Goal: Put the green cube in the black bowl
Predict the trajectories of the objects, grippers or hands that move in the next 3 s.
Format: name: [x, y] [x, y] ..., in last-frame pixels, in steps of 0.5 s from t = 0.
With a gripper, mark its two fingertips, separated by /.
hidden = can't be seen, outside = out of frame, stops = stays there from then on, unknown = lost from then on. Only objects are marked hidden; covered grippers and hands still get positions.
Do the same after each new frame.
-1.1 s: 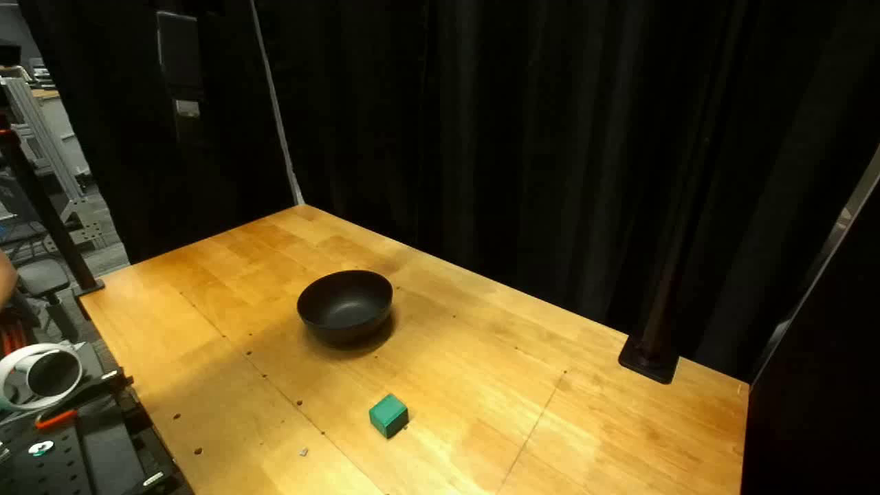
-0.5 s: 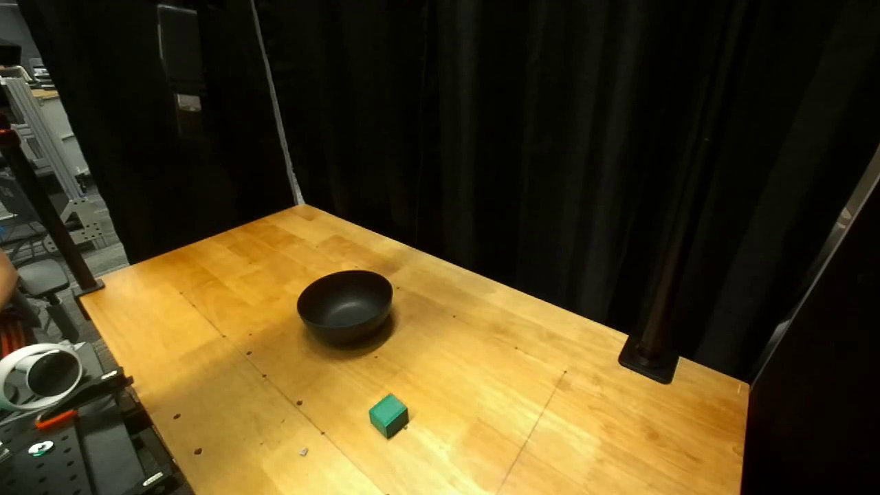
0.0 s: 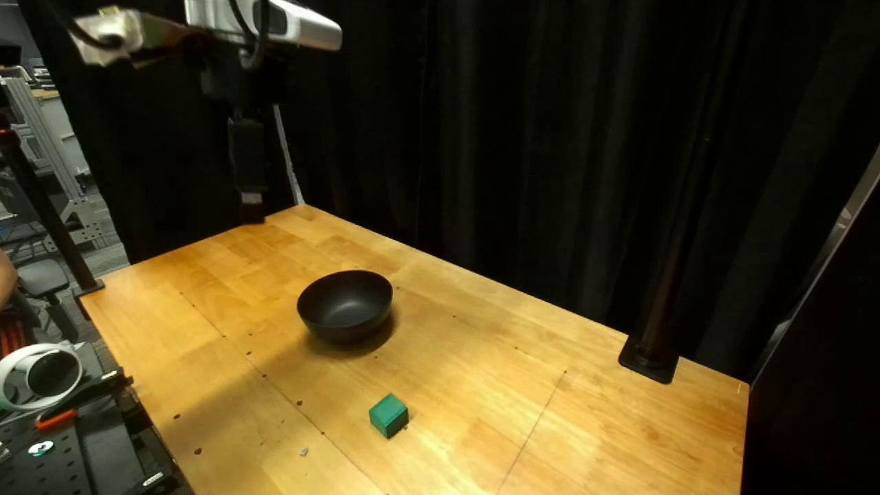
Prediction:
green cube: [389, 415] [389, 415] [389, 415] [389, 415] [389, 415] [387, 391] [357, 321]
gripper: [255, 225]/[254, 198] [319, 341]/[316, 298] [353, 400]/[351, 351] [382, 428]/[380, 376] [393, 439]/[390, 398] [396, 428]/[395, 395] [362, 331]/[364, 303]

